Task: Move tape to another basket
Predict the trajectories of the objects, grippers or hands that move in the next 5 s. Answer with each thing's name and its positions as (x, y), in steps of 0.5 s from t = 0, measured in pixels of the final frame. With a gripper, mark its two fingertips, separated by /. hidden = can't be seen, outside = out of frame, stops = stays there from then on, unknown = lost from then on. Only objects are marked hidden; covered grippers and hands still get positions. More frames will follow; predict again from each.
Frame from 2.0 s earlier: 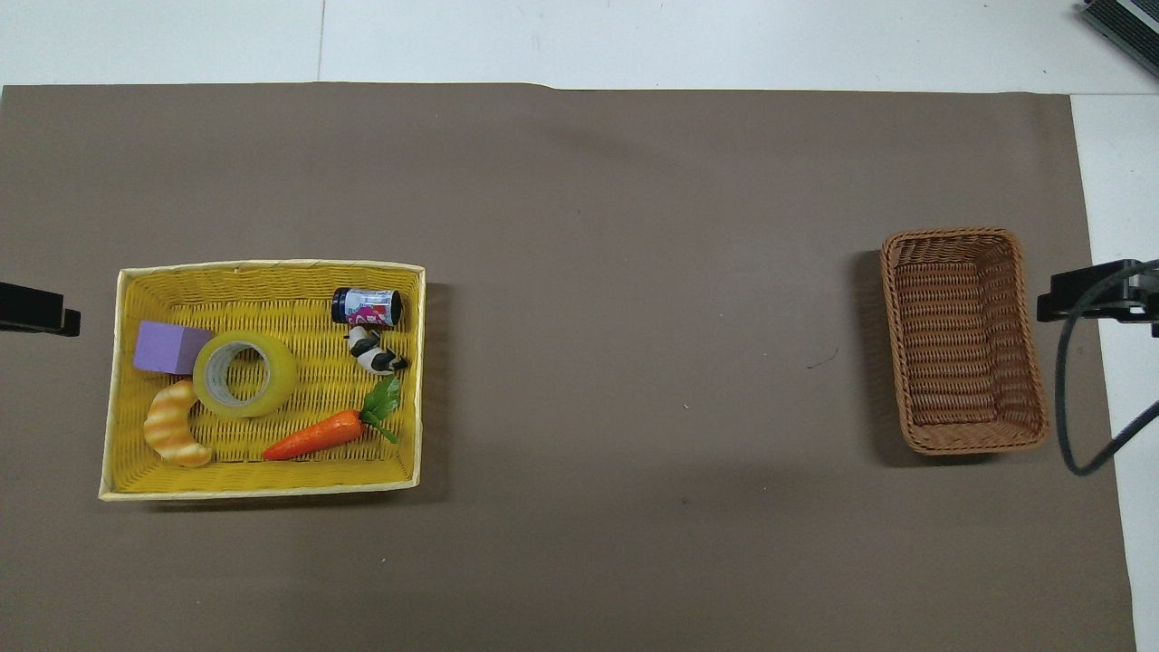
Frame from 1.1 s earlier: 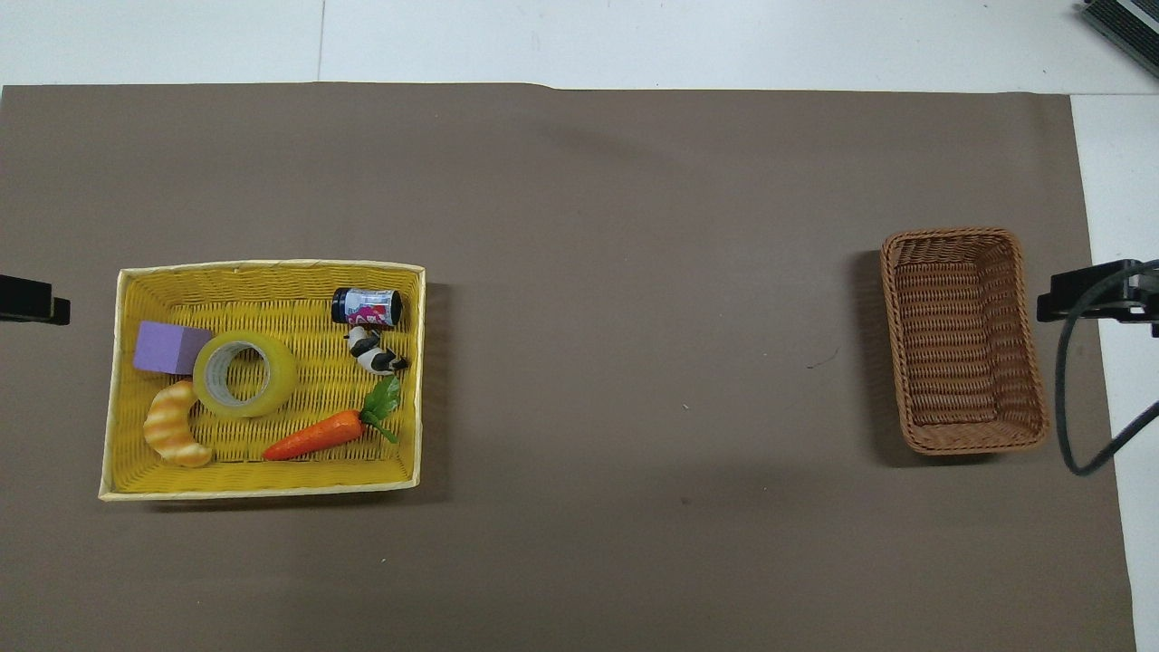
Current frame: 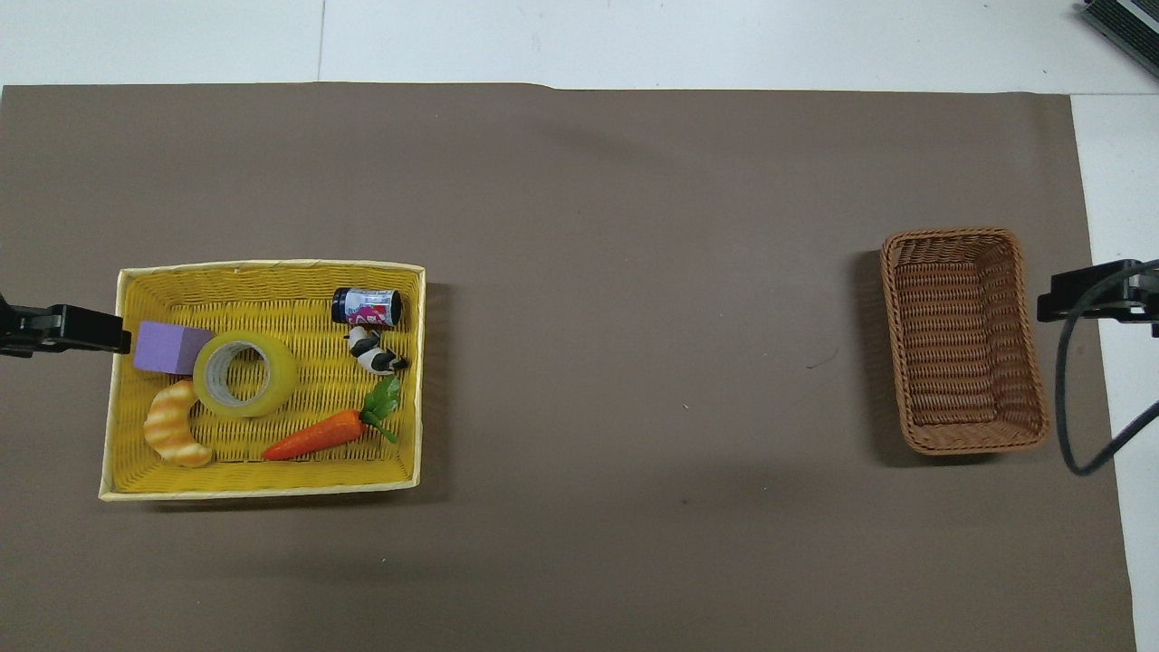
yellow tape roll: (244, 373) (244, 373) (244, 373) (244, 373) (244, 373) (244, 373) (244, 373) (244, 373) (244, 373) (240, 367) (282, 347)
robot's left gripper: (118, 340)/(24, 345) (172, 341)/(87, 343) (210, 355)/(137, 360) (233, 369)/(189, 372) (216, 376)/(203, 376) (204, 371)/(203, 371) (231, 372)/(209, 379) (220, 379)/(191, 388) (236, 385)/(192, 400) (221, 382)/(205, 386) (240, 356)/(221, 359)

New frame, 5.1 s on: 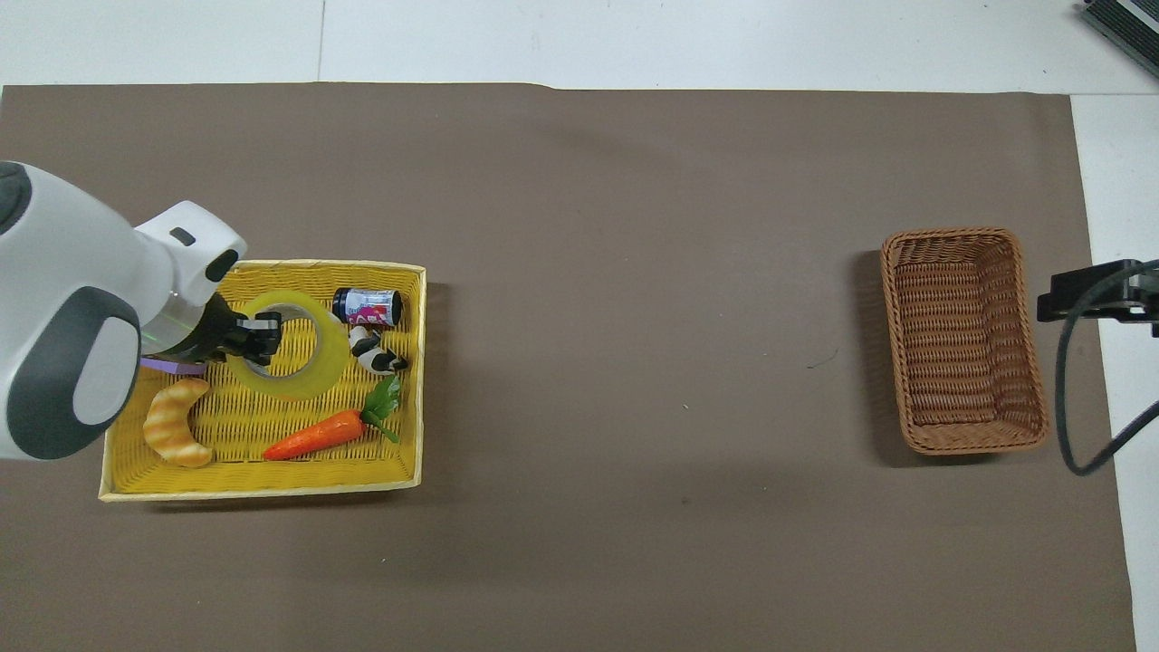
yellow tape roll: (288, 344) (411, 350) (491, 364) (480, 382) (476, 396) (480, 407) (485, 413) (502, 396) (520, 371) (546, 371) (653, 362)
robot's left gripper: (259, 354)/(240, 357) (428, 355)/(411, 359) (493, 371)/(476, 376) (466, 391)/(452, 394) (467, 402)/(453, 405) (471, 412)/(457, 415) (477, 422)/(463, 424) (495, 399)/(480, 403) (510, 382)/(496, 390) (518, 378)/(493, 392) (473, 346)/(414, 386)
robot's right gripper: (1154, 323)/(1046, 308) (1154, 323)/(1046, 308) outside/(1050, 307) (989, 321)/(895, 326) (829, 341)/(750, 327) (631, 349)/(558, 303) (583, 352)/(515, 296) (568, 391)/(491, 360) (563, 397)/(497, 373) (558, 375)/(530, 363) (594, 332)/(594, 332)

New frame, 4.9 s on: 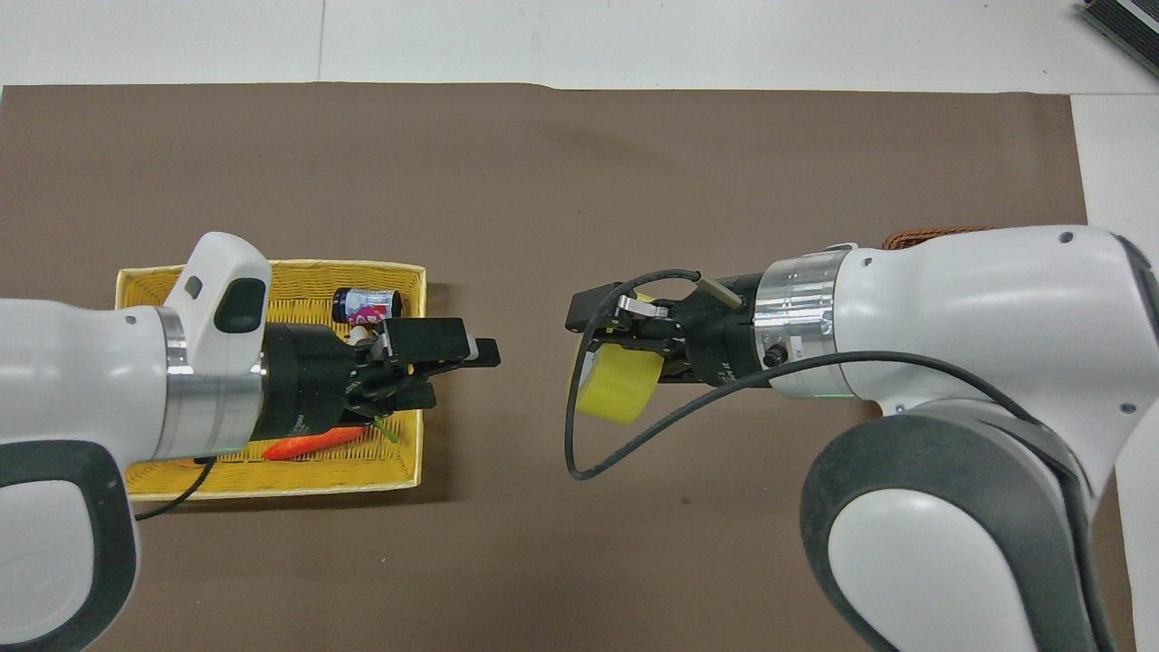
yellow tape roll: (621, 368) (820, 335) (942, 349) (976, 338) (977, 340) (968, 349) (945, 358) stops
robot's left gripper: (491, 350)/(433, 390) (380, 343)/(309, 379) (236, 352)/(141, 367) (110, 355)/(9, 354) (105, 359)/(3, 357) (75, 300)/outside (80, 298)/outside (81, 299)/outside (63, 305)/outside stops
robot's right gripper: (583, 339)/(583, 339) (764, 306)/(764, 306) (919, 350)/(919, 350) (958, 347)/(958, 347) (960, 344)/(960, 344) (966, 352)/(941, 359) (968, 333)/(899, 345) (978, 292)/(899, 298) (1015, 314)/(925, 299) outside/(1097, 330) outside/(1060, 342)

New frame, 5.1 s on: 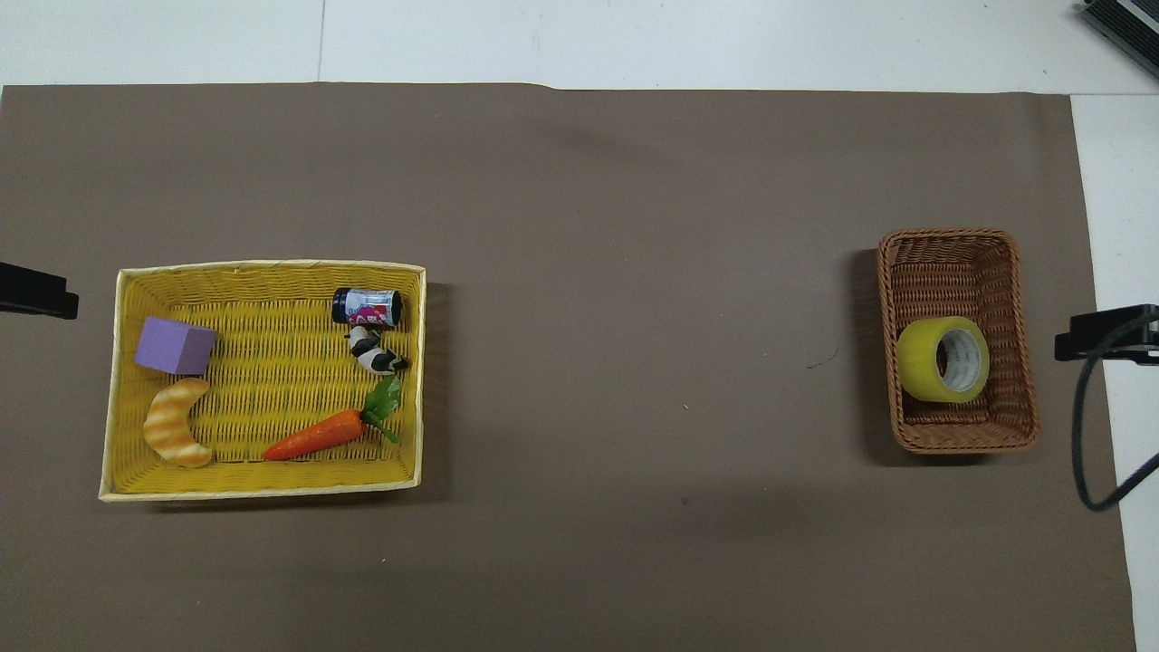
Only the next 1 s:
robot's right gripper: outside/(1062, 347) (1137, 367)/(1027, 360) (1153, 367)/(1043, 358)

